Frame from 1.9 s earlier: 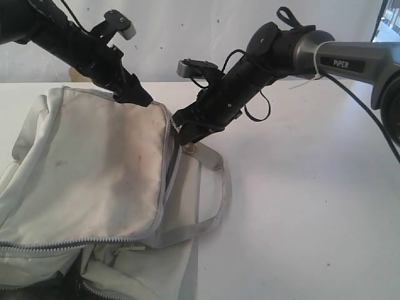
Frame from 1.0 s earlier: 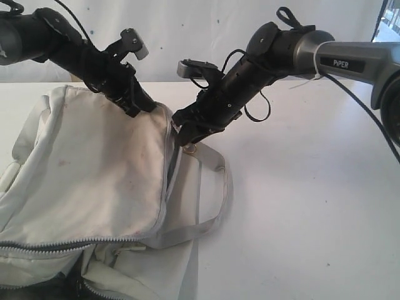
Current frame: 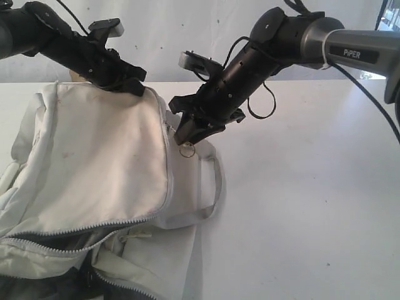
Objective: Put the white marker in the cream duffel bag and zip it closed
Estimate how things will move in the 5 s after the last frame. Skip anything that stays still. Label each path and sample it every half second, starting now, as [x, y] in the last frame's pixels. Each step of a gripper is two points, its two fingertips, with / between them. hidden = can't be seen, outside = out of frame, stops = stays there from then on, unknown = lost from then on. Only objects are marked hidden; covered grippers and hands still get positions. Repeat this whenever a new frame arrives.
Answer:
robot's left gripper: [149, 87]/[151, 87] [138, 80]/[140, 80] [127, 72]/[129, 71] [126, 72]/[128, 72] [125, 73]/[127, 73] [126, 74]/[127, 74] [119, 72]/[131, 72] [115, 62]/[142, 62] [83, 49]/[107, 54] [85, 110]/[105, 127] [95, 180]/[112, 203]
robot's right gripper: [176, 144]/[187, 144] [183, 137]/[194, 137] [177, 178]/[191, 176] [154, 168]/[169, 168] [117, 185]/[134, 187] [90, 214]/[113, 215] [61, 213]/[114, 219] [117, 159]/[160, 173] [187, 143]/[223, 156] [198, 148]/[232, 160] [192, 143]/[225, 158]

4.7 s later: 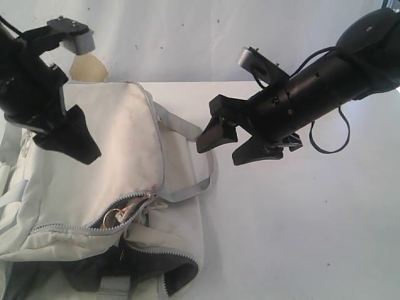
robot's left gripper: [82, 137]/[99, 160] [108, 195]/[125, 220] [123, 200]/[145, 218] [129, 209]/[140, 216] [123, 219]/[144, 231] [131, 243]/[133, 244] [137, 224]/[138, 224] [126, 217]/[126, 217] [110, 210]/[110, 210] [107, 194]/[107, 194] [107, 194]/[107, 194]
robot's right gripper: [197, 148]/[231, 160] [191, 142]/[224, 157] [191, 142]/[224, 156] [192, 142]/[223, 156] [192, 142]/[223, 156] [192, 142]/[223, 156] [186, 138]/[216, 153] [160, 155]/[188, 171] [131, 174]/[157, 189] [133, 176]/[157, 193] [130, 191]/[147, 201]

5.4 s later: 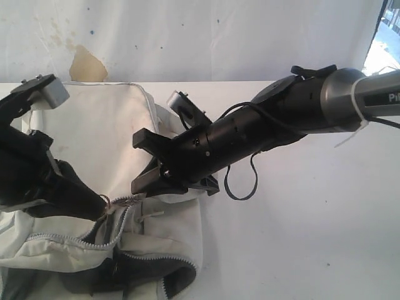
cream duffel bag: [99, 194] [99, 194] [100, 193] [104, 191] [106, 191] stops
robot's left gripper: [102, 213]/[102, 213] [48, 219]/[48, 219] outside outside outside [5, 155]/[46, 166] outside/[17, 114] outside outside outside outside
robot's right gripper: [134, 191]/[137, 192] [141, 184]/[143, 186] [152, 185]/[154, 186] [172, 173]/[174, 175] [177, 160]/[191, 171] [169, 161]/[189, 176] [236, 185]/[260, 186] [340, 168]/[341, 168] [379, 163]/[379, 163] [389, 133]/[389, 133] outside

